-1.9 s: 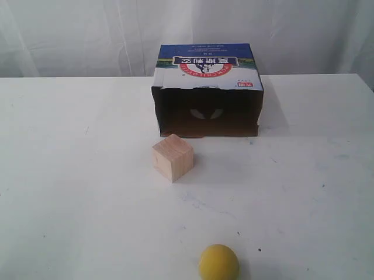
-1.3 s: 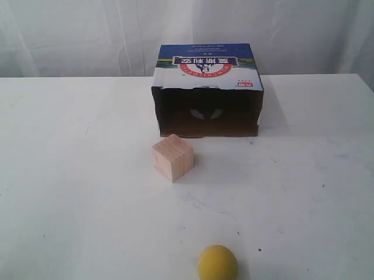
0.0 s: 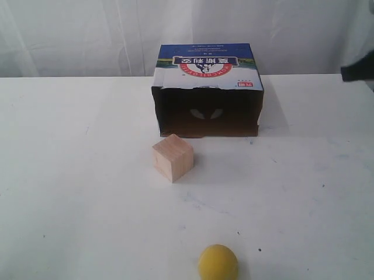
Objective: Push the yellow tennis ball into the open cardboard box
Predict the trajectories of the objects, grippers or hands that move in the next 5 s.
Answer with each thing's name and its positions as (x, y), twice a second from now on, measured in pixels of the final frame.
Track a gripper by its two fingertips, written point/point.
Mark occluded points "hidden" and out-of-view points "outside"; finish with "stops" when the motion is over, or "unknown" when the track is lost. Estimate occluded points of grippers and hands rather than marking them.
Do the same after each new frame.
yellow tennis ball: (218, 265) (218, 265) (218, 265) (223, 256) (239, 232) (252, 216) (261, 207) (269, 204) (279, 207) (293, 210) (298, 213)
robot's right gripper: outside (264, 187)/(264, 187) (213, 241)/(213, 241) (226, 228)/(226, 228) (225, 205)/(225, 205) (243, 192)/(243, 192) (255, 177)/(255, 177) (274, 152)/(274, 152) (365, 117)/(365, 117) outside outside

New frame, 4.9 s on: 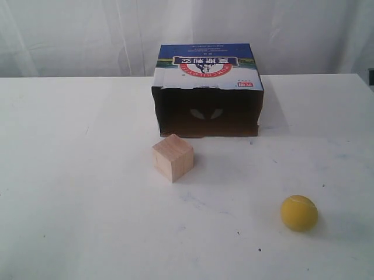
yellow tennis ball: (299, 213) (294, 212) (288, 211) (283, 210) (273, 202) (265, 184) (262, 172) (248, 166) (228, 158) (207, 148) (215, 139)
robot's right gripper: outside (357, 75)/(357, 75) (333, 169)/(333, 169) (294, 196)/(294, 196) (272, 194)/(272, 194) (267, 142)/(267, 142) (265, 155)/(265, 155) (244, 134)/(244, 134) (233, 146)/(233, 146) (204, 146)/(204, 146) (215, 126)/(215, 126)

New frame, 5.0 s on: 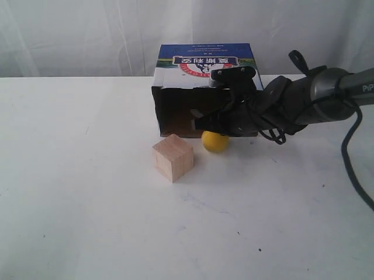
yellow tennis ball: (215, 139) (216, 139) (220, 142) (219, 143) (219, 143) (219, 129) (220, 112) hidden (221, 87) (222, 94) (222, 93)
robot's right gripper: (215, 126)/(215, 126) (216, 121)/(216, 121) (209, 128)/(209, 128) (212, 130)/(212, 130) (210, 131)/(210, 131) (212, 164)/(212, 164) (229, 122)/(229, 122) (219, 142)/(219, 142) outside outside outside

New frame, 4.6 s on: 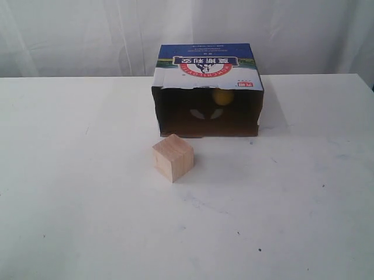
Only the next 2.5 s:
yellow tennis ball: (223, 95) (221, 92) (220, 90) stops

